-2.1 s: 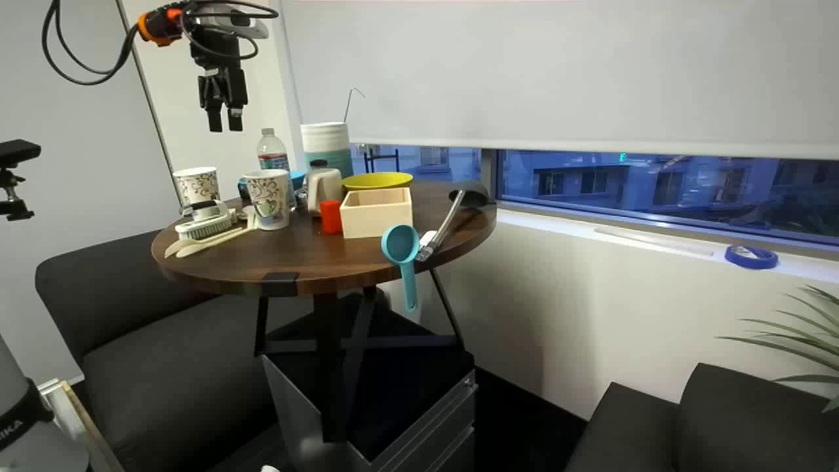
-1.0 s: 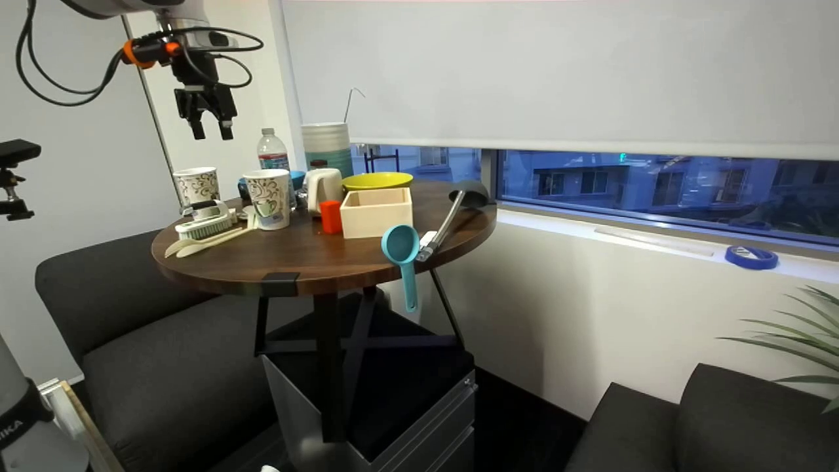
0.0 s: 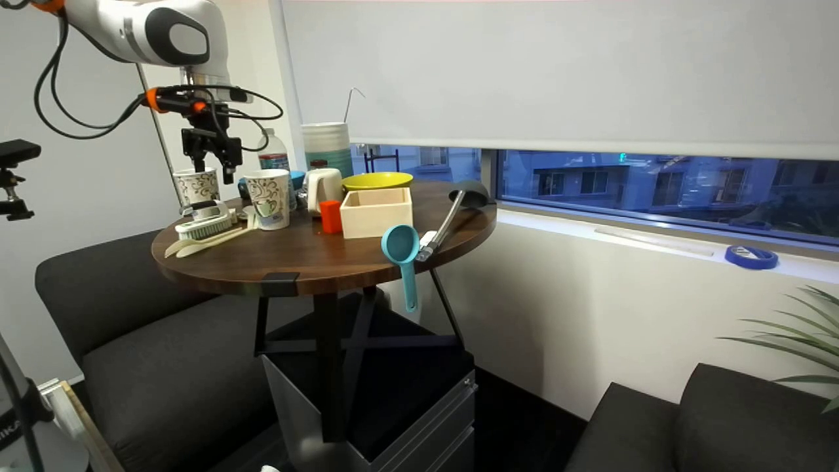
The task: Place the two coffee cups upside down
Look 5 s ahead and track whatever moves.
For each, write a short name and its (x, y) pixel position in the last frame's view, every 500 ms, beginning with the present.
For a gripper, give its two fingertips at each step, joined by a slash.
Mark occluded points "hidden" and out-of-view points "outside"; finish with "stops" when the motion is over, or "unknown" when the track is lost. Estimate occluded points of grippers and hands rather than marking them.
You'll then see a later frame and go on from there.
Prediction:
patterned paper coffee cup: (199, 193) (201, 192) (199, 188) (186, 167) (178, 133) (209, 130) (245, 139) (258, 156) (260, 176) (255, 190) (248, 201)
patterned paper coffee cup: (269, 199) (269, 199) (269, 199) (269, 199) (269, 199) (269, 199) (269, 199) (269, 200) (262, 204) (257, 205) (251, 205)
gripper: (228, 182)/(202, 176) (219, 191)/(207, 187) (215, 189)/(214, 188) (197, 167)/(196, 166) (183, 122)/(182, 122) (212, 118)/(212, 118) (242, 133)/(243, 133) (252, 149)/(252, 149) (252, 167)/(252, 167) (236, 186)/(242, 184) (211, 194)/(229, 193)

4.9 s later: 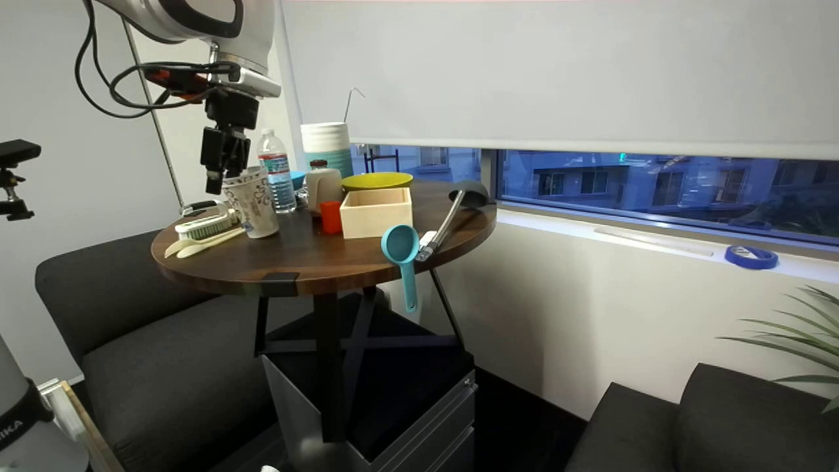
patterned paper coffee cup: (250, 201) (233, 203) (228, 206) (244, 208) (248, 207) (243, 205) (243, 215) (253, 233) (266, 233) (264, 234) (258, 234)
patterned paper coffee cup: (253, 205) (237, 207) (231, 210) (245, 212) (249, 210) (245, 209) (245, 217) (253, 231) (264, 231) (263, 231) (258, 232)
gripper: (214, 194)/(231, 192) (185, 200)/(211, 203) (178, 198)/(206, 205) (225, 209)/(248, 207) (217, 211)/(252, 211) (182, 200)/(233, 206) (153, 194)/(214, 207) (155, 174)/(222, 188) (183, 166)/(242, 173) (192, 175)/(249, 179) (223, 194)/(273, 192)

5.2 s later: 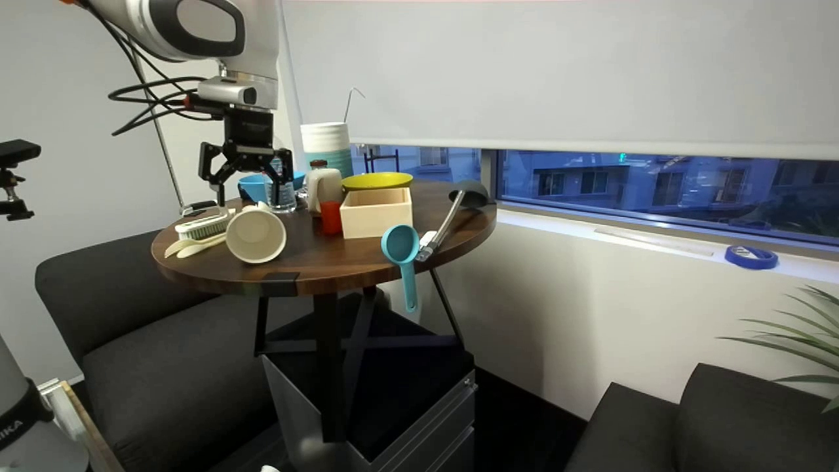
patterned paper coffee cup: (256, 235) (257, 235) (263, 233) (269, 231) (272, 223) (271, 214) (269, 207) (267, 202) (266, 202) (268, 211) (271, 210)
patterned paper coffee cup: (256, 232) (257, 232) (262, 230) (268, 229) (271, 220) (270, 210) (268, 204) (267, 198) (266, 198) (268, 208) (270, 207)
gripper: (224, 205)/(273, 204) (221, 223)/(271, 223) (225, 231)/(276, 230) (245, 231)/(280, 228) (252, 216)/(285, 212) (249, 200)/(281, 195) (244, 192)/(275, 188) (241, 191)/(272, 185) (238, 191)/(270, 186) (241, 197)/(287, 188) (237, 177)/(285, 164)

